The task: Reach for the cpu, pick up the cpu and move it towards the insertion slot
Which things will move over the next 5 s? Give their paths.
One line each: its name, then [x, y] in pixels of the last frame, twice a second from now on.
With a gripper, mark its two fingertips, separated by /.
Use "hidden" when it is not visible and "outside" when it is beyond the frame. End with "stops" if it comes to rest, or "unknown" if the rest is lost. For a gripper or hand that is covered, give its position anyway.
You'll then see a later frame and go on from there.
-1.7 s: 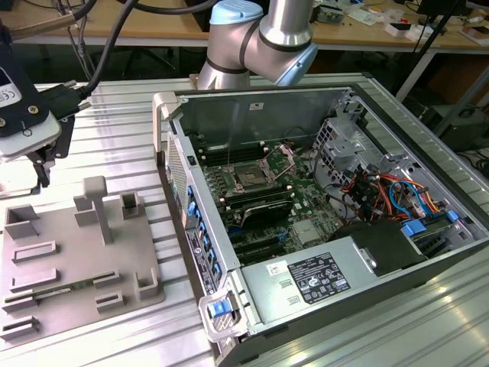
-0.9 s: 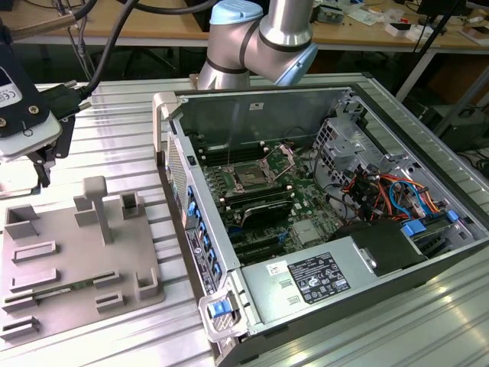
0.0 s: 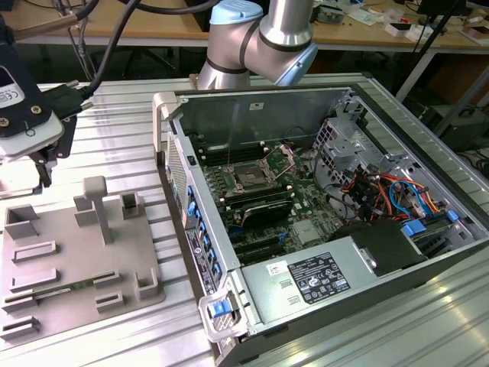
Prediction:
square silver CPU: [15, 178] [16, 176] [14, 171] [11, 163] [23, 160] [37, 158] [52, 156] [67, 155] [79, 153] [87, 152] [95, 151]
gripper: [45, 183]/outside [46, 182]/outside [44, 177]/outside [39, 167]/outside [47, 166]/outside [62, 164]/[12, 170] [90, 160]/[43, 166] [95, 159]/[49, 165] [103, 158]/[58, 164] [111, 157]/[67, 163] [118, 157]/[74, 162]

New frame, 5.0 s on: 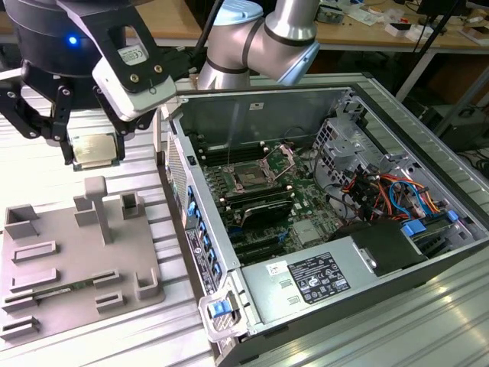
square silver CPU: [95, 151] [101, 151] [107, 150] [112, 149] [118, 148] [124, 148] [128, 148] [128, 148] [130, 147] [135, 147] [141, 146]
gripper: [118, 157]/[74, 162] [124, 156]/[81, 161] [130, 155]/[87, 160] [135, 154]/[93, 159] [140, 154]/[98, 159] [145, 153]/[104, 158] [148, 153]/[107, 157] [148, 153]/[107, 157] [148, 153]/[107, 157] [152, 152]/[112, 157] [161, 151]/[121, 156]

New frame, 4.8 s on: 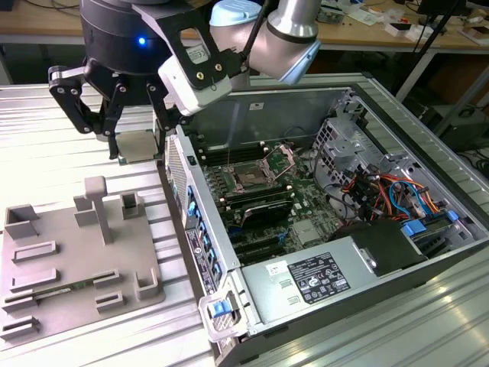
square silver CPU: [138, 147] [146, 145] [154, 145] [161, 144] [168, 143] [175, 142] [175, 142] [176, 142] [178, 141] [181, 141] [184, 141]
gripper: [157, 151]/[118, 156] [165, 150]/[126, 155] [172, 149]/[134, 154] [179, 149]/[141, 153] [185, 148]/[148, 152] [191, 147]/[155, 151] [191, 147]/[155, 151] [191, 147]/[155, 151] [194, 147]/[158, 151] [197, 146]/[161, 151] [199, 146]/[164, 150]

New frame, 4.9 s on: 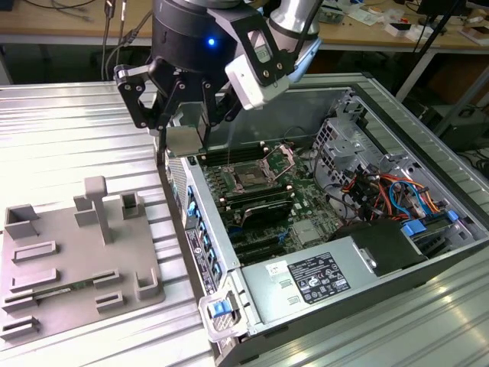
square silver CPU: [183, 141] [187, 140] [191, 140] [196, 139] [200, 139] [204, 138] [209, 138] [212, 138] [215, 137] [219, 137] [223, 137]
gripper: [199, 146]/[163, 150] [203, 146]/[167, 150] [205, 145]/[171, 149] [209, 145]/[174, 149] [215, 144]/[181, 148] [219, 144]/[185, 148] [223, 143]/[189, 147] [226, 143]/[193, 147] [229, 142]/[196, 146] [232, 142]/[200, 146] [236, 142]/[204, 145]

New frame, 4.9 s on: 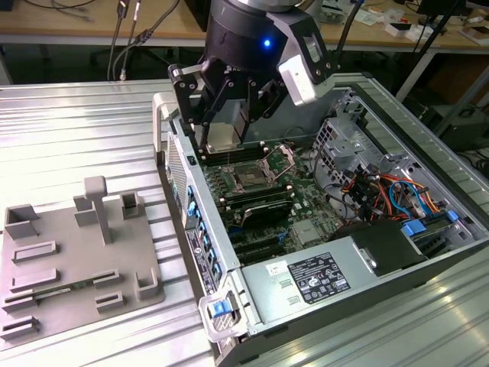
square silver CPU: [222, 137] [227, 136] [233, 134] [238, 131] [242, 129] [245, 127] [249, 125] [251, 124] [252, 122] [254, 119] [257, 117]
gripper: [235, 142]/[203, 145] [240, 141]/[209, 145] [246, 139]/[215, 142] [249, 136]/[219, 140] [253, 134]/[223, 137] [256, 132]/[227, 135] [260, 131]/[231, 134] [261, 128]/[233, 131] [262, 126]/[234, 129] [263, 124]/[235, 126] [266, 122]/[239, 125]

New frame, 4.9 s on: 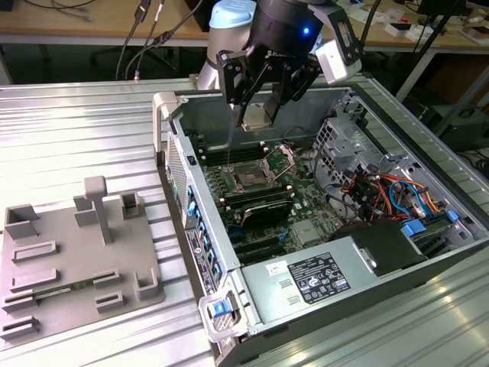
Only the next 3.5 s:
square silver CPU: [256, 117] [261, 115] [266, 113] [271, 111] [275, 109] [277, 106] [276, 103] [275, 101]
gripper: [265, 123]/[238, 125] [269, 121]/[242, 124] [275, 119]/[249, 121] [279, 117]/[254, 118] [284, 114]/[260, 115] [286, 110]/[263, 111] [283, 107]/[260, 107] [282, 105]/[259, 106]

